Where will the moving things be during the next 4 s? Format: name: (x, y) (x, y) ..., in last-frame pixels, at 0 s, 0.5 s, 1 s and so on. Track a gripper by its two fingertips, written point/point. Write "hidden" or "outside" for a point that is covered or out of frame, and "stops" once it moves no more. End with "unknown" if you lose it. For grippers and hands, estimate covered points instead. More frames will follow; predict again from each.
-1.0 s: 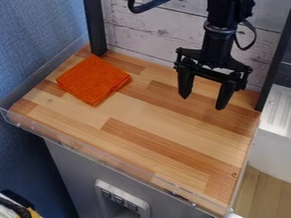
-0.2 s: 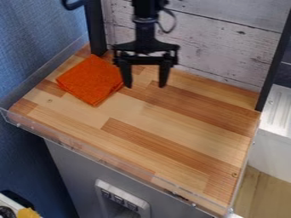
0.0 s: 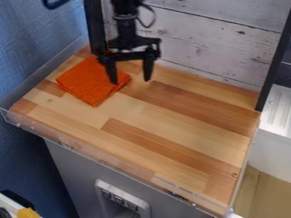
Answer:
orange folded cloth: (93, 80) (93, 80) (93, 80) (93, 80) (93, 80) (93, 80) (93, 80) (94, 80) (99, 83)
black robot gripper: (115, 84)/(147, 81) (85, 77)/(115, 69) (75, 71)/(104, 62) (71, 58)/(99, 52) (75, 56)/(103, 52) (90, 65)/(103, 63) (105, 77)/(111, 75) (113, 87)/(117, 85) (114, 96)/(119, 94)

